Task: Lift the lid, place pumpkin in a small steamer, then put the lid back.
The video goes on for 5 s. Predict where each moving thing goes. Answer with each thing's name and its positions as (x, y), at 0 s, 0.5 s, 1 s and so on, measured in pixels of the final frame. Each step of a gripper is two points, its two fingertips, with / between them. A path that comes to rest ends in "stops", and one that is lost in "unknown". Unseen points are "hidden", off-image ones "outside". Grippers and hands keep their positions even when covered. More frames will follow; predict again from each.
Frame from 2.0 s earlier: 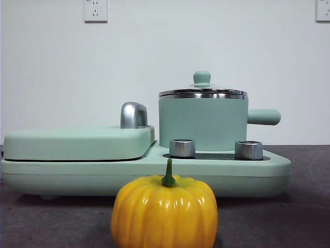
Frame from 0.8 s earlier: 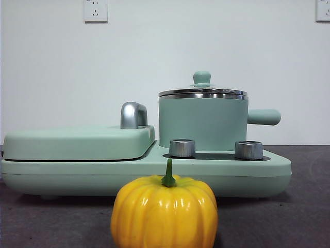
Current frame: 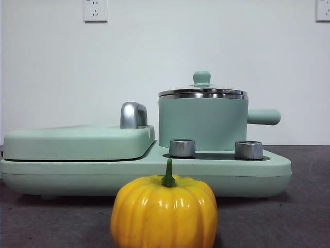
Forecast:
glass lid with green knob: (203, 88) (203, 88) (203, 88) (203, 88) (203, 88) (203, 88) (203, 88) (203, 88) (203, 88) (203, 88) (191, 67)
left gripper: outside outside (74, 18)/(88, 2) (126, 44)/(143, 32) (169, 50)/(188, 38) (198, 58)/(218, 47) (201, 73)/(222, 65) (200, 82)/(216, 76) (200, 82)/(213, 78) (200, 82)/(212, 78) (188, 59)/(200, 53)

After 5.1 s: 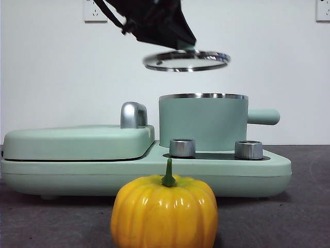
glass lid with green knob: (187, 58) (142, 40) (104, 24) (91, 11) (87, 10) (83, 11) (79, 12) stops
small orange pumpkin: (164, 213) (164, 213) (164, 213) (164, 213) (164, 213) (164, 213) (164, 213) (164, 213) (163, 214) (164, 214) (171, 200)
left gripper: (183, 49)/(195, 43) (142, 29)/(154, 23) (115, 19)/(126, 14) outside outside outside outside outside outside outside outside
right gripper: outside outside outside (282, 4)/(285, 25) (241, 31)/(245, 67) (205, 98)/(215, 115) (171, 170)/(191, 161) (161, 227)/(183, 204) (162, 242)/(183, 213) (163, 241)/(183, 213) (170, 214)/(191, 193)

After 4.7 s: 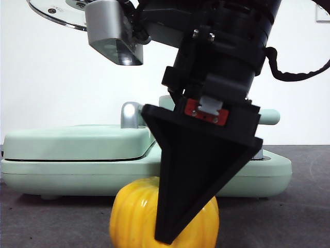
small orange pumpkin: (164, 214) (177, 185) (201, 79) (222, 2) (222, 22) (212, 62) (206, 88) (203, 110) (201, 122) (200, 126) hidden
right gripper: (163, 241)/(183, 213) (176, 189)/(199, 175) (191, 66)/(226, 74) (207, 1)/(247, 2) (206, 16)/(248, 18) (198, 58)/(234, 54) (193, 87)/(225, 81) (191, 108)/(220, 103) (189, 121)/(217, 117) (187, 124)/(216, 120) (185, 120)/(216, 117)

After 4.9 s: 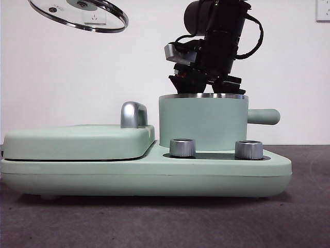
glass lid with green knob: (79, 9) (79, 9) (86, 9) (112, 12) (141, 20) (178, 45) (201, 64) (203, 75) (203, 81) (204, 87) (205, 88)
left gripper: outside outside outside outside outside outside (198, 54)/(210, 48) (200, 65)/(211, 60) (199, 71)/(212, 66) (201, 81)/(213, 75) (202, 82)/(214, 77)
right gripper: (185, 125)/(216, 121) (186, 86)/(212, 89) outside outside outside outside outside outside outside outside outside

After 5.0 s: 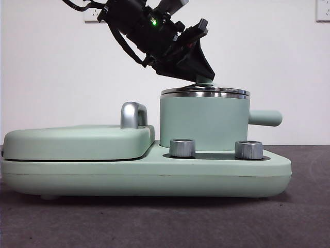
left gripper: (202, 82)/(214, 78) (189, 47)/(218, 35) (103, 13)/(125, 6) (39, 18)/(47, 0) (21, 12)/(28, 2) (19, 7)/(25, 2) (20, 6)/(26, 2) outside outside outside outside

